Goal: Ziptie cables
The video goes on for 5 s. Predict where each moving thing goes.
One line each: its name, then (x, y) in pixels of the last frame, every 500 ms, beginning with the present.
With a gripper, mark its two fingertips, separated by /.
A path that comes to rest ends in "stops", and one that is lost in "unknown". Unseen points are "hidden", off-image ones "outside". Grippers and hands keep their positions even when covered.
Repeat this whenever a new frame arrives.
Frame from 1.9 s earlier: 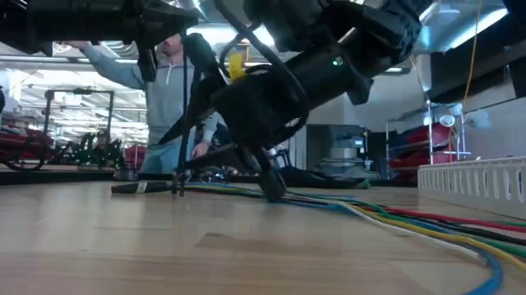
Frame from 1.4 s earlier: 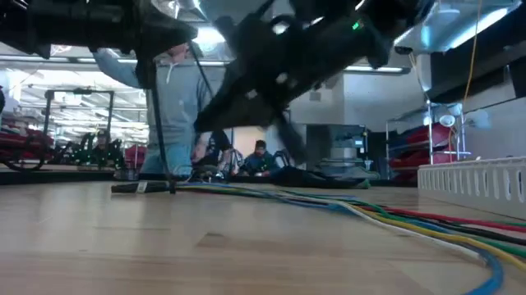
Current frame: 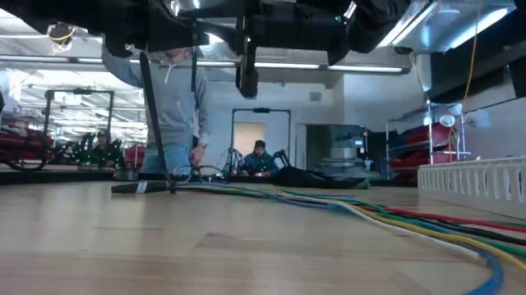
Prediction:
left gripper: (207, 35)/(207, 42) (207, 32)/(207, 38) (206, 29)/(206, 35) (206, 29)/(206, 36) (204, 26)/(204, 32) (204, 25)/(204, 32) (208, 28)/(208, 34) (210, 29)/(210, 36) (210, 30)/(210, 36) (209, 32)/(209, 38) (210, 37)/(210, 44)

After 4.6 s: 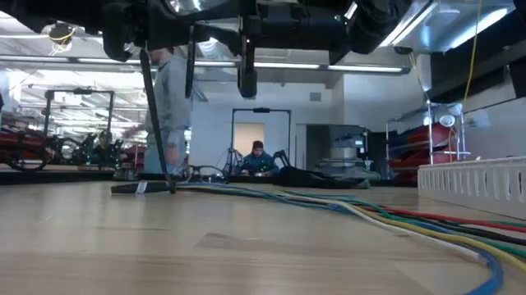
black zip tie: (191, 59) (196, 66) (172, 108) (159, 124) (155, 119) (153, 119) (152, 119) (154, 121) (158, 121) (155, 116) (150, 115)
black zip tie: (156, 125) (156, 126) (171, 147) (177, 138) (178, 144) (177, 147) (177, 150) (176, 152) (176, 151) (172, 151) (168, 151)
right gripper: (178, 17)/(186, 25) (182, 25)/(189, 33) (198, 14)/(199, 30) (228, 58)/(224, 70) (204, 115)/(207, 129) (158, 123)/(163, 144) (118, 129)/(128, 155) (122, 135)/(131, 159) (128, 145)/(131, 154) (117, 133)/(119, 137) (120, 99)/(122, 104)

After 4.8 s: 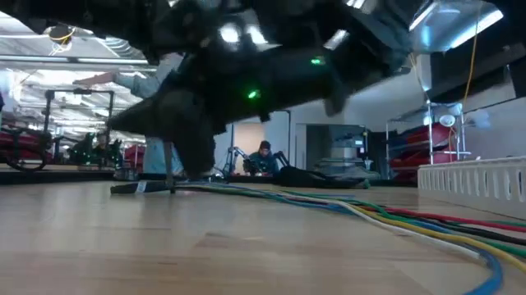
black zip tie: (152, 112) (146, 119) (143, 123) (151, 122) (159, 122) (162, 123) (168, 101) (176, 64) (201, 65) stops
left gripper: (213, 36)/(213, 43) (212, 39)/(212, 46) (212, 41)/(212, 47) (216, 34)/(216, 41) (218, 30)/(218, 37) (218, 29)/(218, 35) (217, 33)/(217, 39) (215, 39)/(215, 46) (215, 48)/(215, 54) (214, 44)/(214, 51) (213, 40)/(213, 47)
right gripper: (108, 121)/(109, 126) (140, 65)/(140, 71) (162, 31)/(162, 40) (145, 86)/(146, 108) (143, 124)/(151, 152) (143, 135)/(152, 159) (132, 106)/(137, 122) (118, 60)/(119, 66) (189, 32)/(189, 39) (189, 37)/(189, 43) (189, 36)/(189, 43)

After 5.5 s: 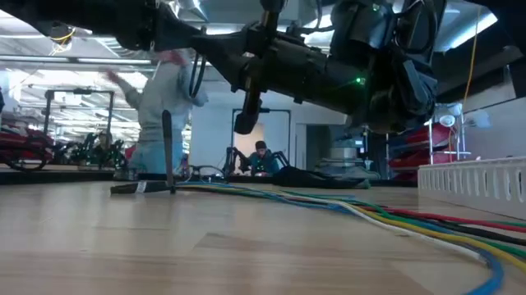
black zip tie: (198, 64) (190, 63) (182, 61) (173, 60) (177, 64) (180, 68) (181, 69) (180, 68) (178, 66) (177, 66) (173, 76)
left gripper: (212, 36)/(212, 43) (210, 37)/(210, 44) (207, 38)/(207, 45) (205, 39)/(205, 47) (203, 40)/(203, 48) (201, 41)/(201, 49) (200, 42)/(200, 49) (198, 43)/(198, 51) (200, 37)/(200, 44) (203, 33)/(203, 40) (198, 52)/(197, 58)
right gripper: (189, 36)/(189, 43) (185, 30)/(187, 39) (180, 24)/(185, 35) (176, 18)/(182, 31) (174, 18)/(181, 30) (173, 18)/(179, 29) (171, 13)/(175, 27) (169, 6)/(169, 26) (160, 35)/(163, 55) (152, 70)/(156, 86) (153, 56)/(163, 71)

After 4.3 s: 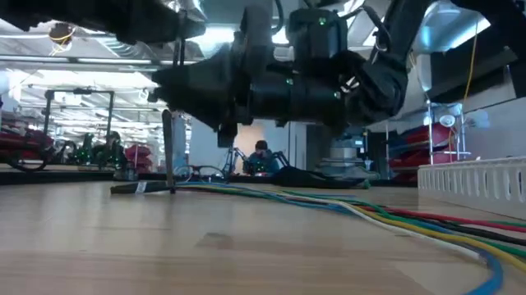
black zip tie: (178, 62) (175, 72) (171, 82) (167, 89) (166, 93) (170, 99) (163, 101) (164, 97) (166, 94) (158, 99) (148, 108)
left gripper: (205, 25)/(205, 32) (200, 44)/(199, 51) (195, 63)/(194, 70) (190, 76)/(189, 83) (188, 79)/(186, 86) (188, 80)/(186, 86) (188, 79)/(187, 84) (189, 74)/(187, 80) (189, 70)/(187, 77) (185, 76)/(183, 82) (181, 86)/(179, 92)
right gripper: (151, 76)/(154, 93) (152, 62)/(160, 77) (154, 47)/(167, 61) (155, 45)/(170, 59) (152, 47)/(168, 68) (170, 42)/(178, 73) (219, 69)/(209, 91) (186, 49)/(184, 74) (165, 42)/(167, 61) (165, 49)/(168, 56) (185, 61)/(187, 65)

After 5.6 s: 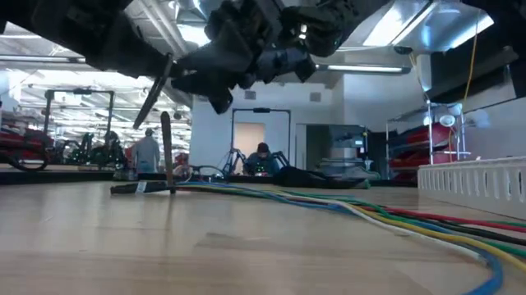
black zip tie: (154, 92) (158, 87) (149, 87) (149, 86) (156, 86) (163, 85) (145, 96) (148, 96) (131, 108) (117, 144) (114, 166)
left gripper: (182, 69)/(180, 75) (181, 68)/(179, 75) (181, 66)/(179, 72) (181, 63)/(179, 69) (179, 64)/(178, 71) (179, 69)/(177, 75) (178, 76)/(175, 83) (177, 76)/(174, 83) (157, 86)/(155, 93) (146, 124)/(143, 130) (146, 148)/(142, 154)
right gripper: (176, 62)/(171, 84) (170, 24)/(163, 50) (174, 36)/(167, 61) (168, 34)/(164, 59) (155, 39)/(157, 55) (147, 45)/(152, 52) (168, 45)/(170, 50) (205, 74)/(209, 79) (207, 98)/(211, 106) (179, 144)/(184, 152) (163, 177)/(170, 185)

